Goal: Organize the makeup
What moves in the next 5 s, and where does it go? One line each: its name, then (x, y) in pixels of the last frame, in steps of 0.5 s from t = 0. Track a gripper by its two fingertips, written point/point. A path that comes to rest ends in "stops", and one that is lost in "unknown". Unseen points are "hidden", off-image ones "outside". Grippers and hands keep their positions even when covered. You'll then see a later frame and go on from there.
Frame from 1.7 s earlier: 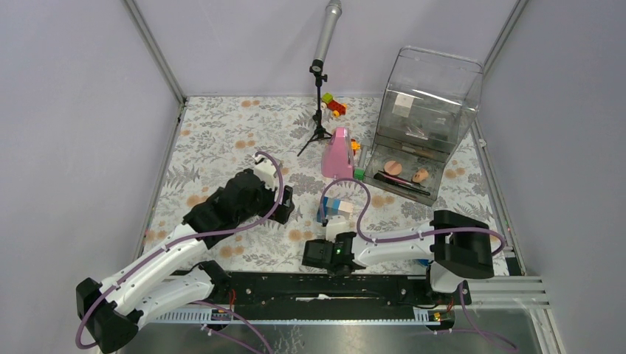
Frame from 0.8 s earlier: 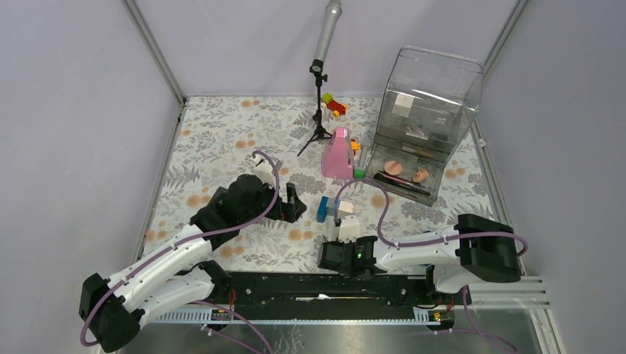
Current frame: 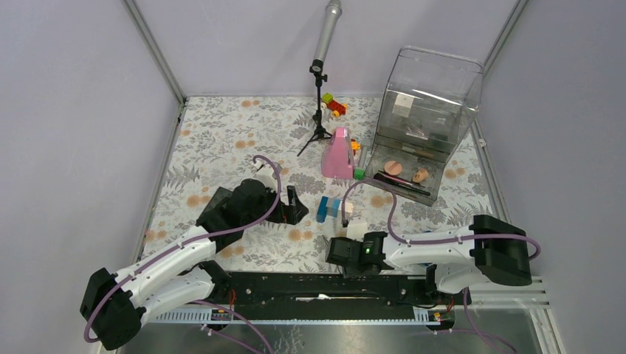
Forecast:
robot's left gripper: (285, 205)/(308, 209) (285, 205)/(308, 209) (285, 205)/(308, 209) (290, 205)/(311, 210) (325, 231)/(328, 232) (332, 237)/(332, 237) (327, 244)/(328, 244) (329, 239)/(329, 240) stops
robot's right gripper: (348, 270)/(360, 268) (353, 268)/(356, 268) (367, 257)/(367, 257) (367, 251)/(371, 251) (367, 259)/(376, 259) stops

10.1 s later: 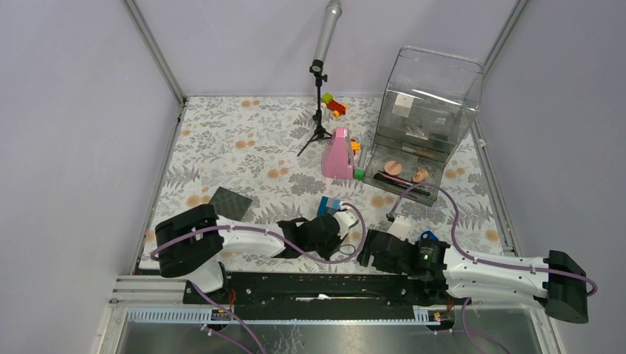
robot's left gripper: (337, 248)/(338, 250) (327, 246)/(332, 253) (314, 245)/(319, 249) (312, 247)/(314, 249) (315, 247)/(315, 248) (324, 247)/(325, 247) (329, 247)/(329, 247) stops
robot's right gripper: (358, 258)/(379, 263) (354, 254)/(375, 260) (351, 250)/(372, 256) (350, 250)/(371, 255) (350, 248)/(371, 253) (352, 228)/(369, 235) (350, 221)/(366, 227) (347, 220)/(362, 224) (347, 231)/(359, 234) (350, 242)/(361, 246) (358, 229)/(375, 238)

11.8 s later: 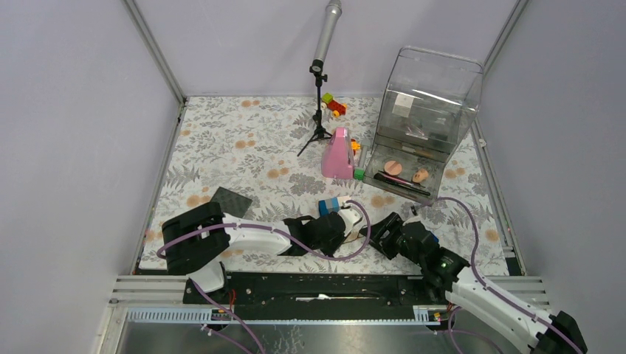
thin black wire loop tool: (354, 238) (354, 238) (354, 237) (363, 231) (374, 223) hidden hidden hidden hidden (439, 186) (437, 190)
robot's left gripper: (339, 246)/(340, 246) (339, 246)/(340, 246) (339, 246)/(340, 246) (337, 242)/(344, 249) (332, 221)/(351, 242) (307, 207)/(330, 227) (297, 207)/(321, 227) (289, 205)/(314, 224) (283, 203)/(309, 222) (278, 201)/(305, 220) (276, 201)/(302, 221)
robot's right gripper: (361, 232)/(370, 243) (360, 226)/(370, 236) (363, 226)/(369, 231) (372, 230)/(372, 230) (387, 220)/(387, 220) (406, 197)/(406, 197) (425, 176)/(425, 176) (430, 161)/(432, 171) (434, 152)/(442, 164) (448, 168)/(461, 189) (439, 182)/(447, 198)

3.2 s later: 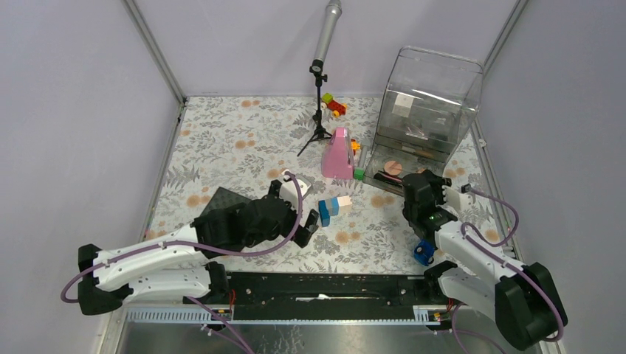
thin black wire loop tool: hidden hidden (439, 186) (438, 188) (437, 192) (436, 193) (435, 191) (428, 188) (419, 181) hidden hidden
robot's left gripper: (293, 206)/(318, 225) (287, 204)/(313, 224) (282, 202)/(308, 222) (277, 200)/(304, 220) (275, 203)/(301, 223) (275, 204)/(300, 223) (275, 203)/(300, 222) stops
robot's right gripper: (429, 170)/(429, 172) (429, 156)/(433, 167) (453, 155)/(465, 175) (444, 178)/(454, 196) (439, 183)/(445, 197) (441, 182)/(443, 188) (441, 184)/(442, 185) (437, 181)/(437, 181) (422, 172)/(428, 182) (415, 162)/(424, 170) (386, 183)/(395, 187)

